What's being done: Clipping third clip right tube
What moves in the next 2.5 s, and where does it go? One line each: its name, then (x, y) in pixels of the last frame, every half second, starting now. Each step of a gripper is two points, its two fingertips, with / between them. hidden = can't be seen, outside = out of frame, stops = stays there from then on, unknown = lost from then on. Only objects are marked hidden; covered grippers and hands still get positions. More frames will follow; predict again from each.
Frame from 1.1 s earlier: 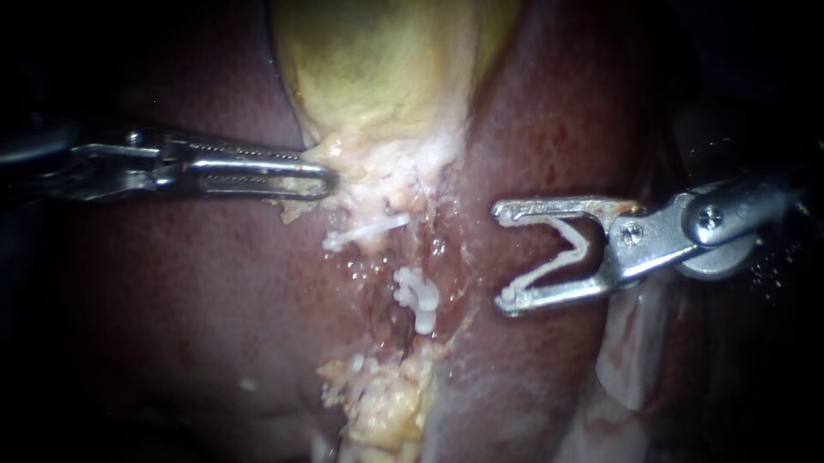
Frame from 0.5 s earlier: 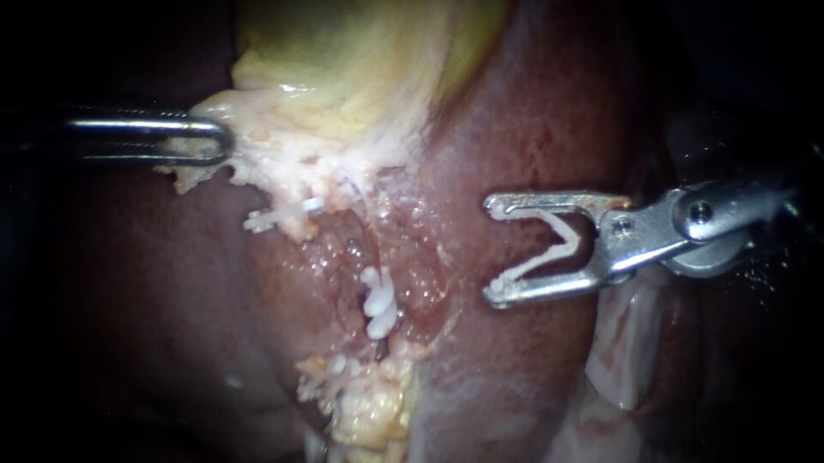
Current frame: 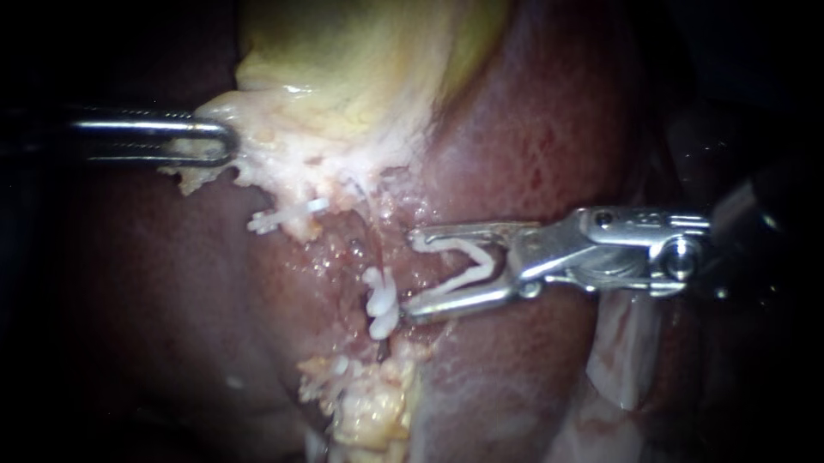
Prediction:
white surgical clip: (451, 273) (384, 234) (374, 236) (364, 239) (361, 237) (359, 232)
left gripper: (238, 136)/(236, 149) (241, 135)/(238, 148) (239, 129)/(236, 141) (237, 123)/(235, 135) stops
right gripper: (412, 239)/(403, 314) (350, 208)/(336, 274) (334, 210)/(324, 275) (319, 211)/(311, 276) (314, 221)/(307, 264) (310, 224)/(307, 250)

